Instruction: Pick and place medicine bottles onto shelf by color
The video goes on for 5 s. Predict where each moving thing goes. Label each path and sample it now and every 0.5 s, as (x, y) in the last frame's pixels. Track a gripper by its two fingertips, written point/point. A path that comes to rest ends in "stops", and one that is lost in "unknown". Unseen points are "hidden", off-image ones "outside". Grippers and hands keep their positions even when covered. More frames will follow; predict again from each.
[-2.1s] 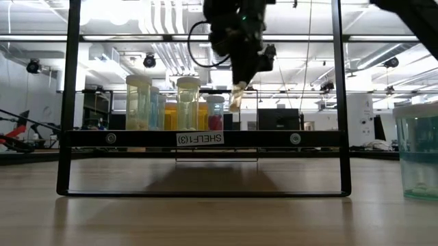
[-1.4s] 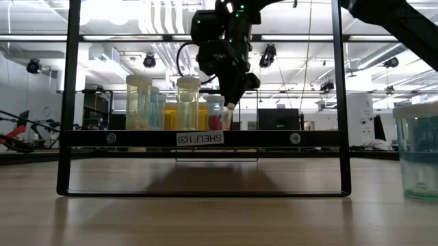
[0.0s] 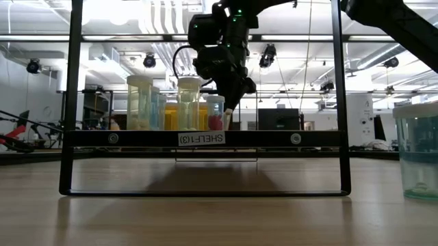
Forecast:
green pill bottle: (423, 151) (423, 151) (423, 151) (423, 151) (423, 151) (423, 151) (423, 151) (420, 151) (417, 150) (364, 103) (292, 60)
robot's right gripper: (225, 111)/(229, 114) (224, 111)/(230, 114) (226, 88)/(231, 93) (250, 3)/(249, 15) outside outside/(384, 31) outside/(403, 99) outside/(391, 129) (424, 124)/(397, 127) (371, 71)/(359, 79) (282, 39)/(281, 46)

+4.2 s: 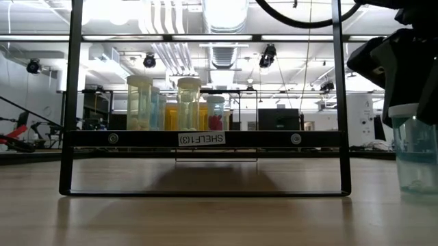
green pill bottle: (416, 148) (328, 72) (285, 55) (262, 53) (254, 67) (252, 80) (245, 88) (240, 103) (240, 116) (246, 120) (246, 120)
robot's right gripper: (429, 120)/(398, 124) (328, 51)/(323, 60) (274, 25)/(273, 34) (254, 37)/(255, 45) (248, 64)/(248, 70) (248, 64)/(246, 71) (246, 72)/(242, 78) (238, 87)/(236, 93) (236, 100)/(236, 104) (242, 104)/(241, 108) (239, 90)/(239, 97)

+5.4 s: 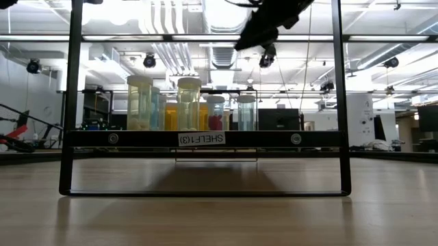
robot's right gripper: (240, 41)/(235, 51) (233, 29)/(231, 38) (230, 31)/(230, 45) (212, 68)/(212, 77) (187, 68)/(187, 76) (180, 66)/(183, 73) (179, 75)/(183, 82) (183, 85)/(187, 90) (181, 88)/(184, 93) (184, 96)/(187, 99) (183, 96)/(186, 99)

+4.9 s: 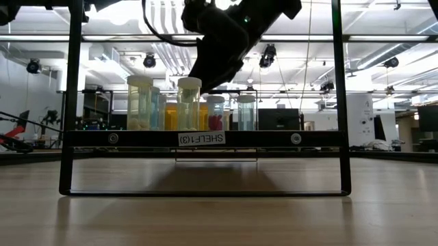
blue bottle with red pills: (216, 117) (216, 117) (216, 117) (216, 117) (216, 117) (216, 117) (216, 117) (216, 117) (216, 117) (216, 117) (209, 98)
robot's left gripper: outside outside outside outside outside outside outside outside stops
robot's right gripper: (183, 96)/(186, 99) (183, 80)/(186, 83) (225, 48)/(224, 52) (244, 56)/(244, 57) (238, 37)/(238, 43) (219, 59)/(218, 62) (212, 68)/(213, 71) (218, 92)/(220, 98) (212, 99)/(214, 105) (212, 101)/(213, 105) (204, 83)/(206, 89)

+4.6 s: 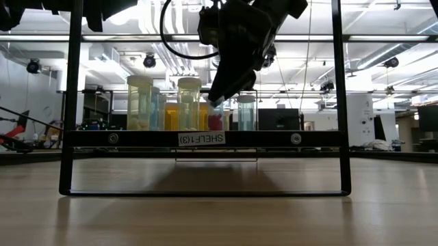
blue bottle with red pills: (216, 117) (207, 94) (199, 70) (189, 87) (181, 94) (180, 95) (185, 107) (189, 115) stops
robot's right gripper: (212, 101)/(213, 104) (205, 75)/(207, 82) (196, 51)/(198, 61) (182, 68)/(185, 77) (175, 71)/(180, 78) (176, 75)/(181, 83) (180, 84)/(185, 91) (183, 89)/(188, 95) (181, 90)/(186, 96) (180, 88)/(187, 98) (206, 35)/(208, 48)

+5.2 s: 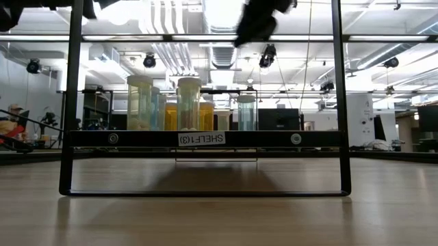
green pill bottle: (246, 120) (246, 120) (246, 120) (246, 120) (246, 120) (235, 104) (225, 109) (218, 118) stops
robot's right gripper: (236, 33)/(234, 44) (265, 73)/(262, 81) (260, 92)/(257, 98) (252, 100)/(250, 104) (243, 108)/(242, 112) (235, 98)/(235, 101) (214, 108)/(215, 111) (213, 105)/(213, 108) (215, 108)/(215, 110) stops

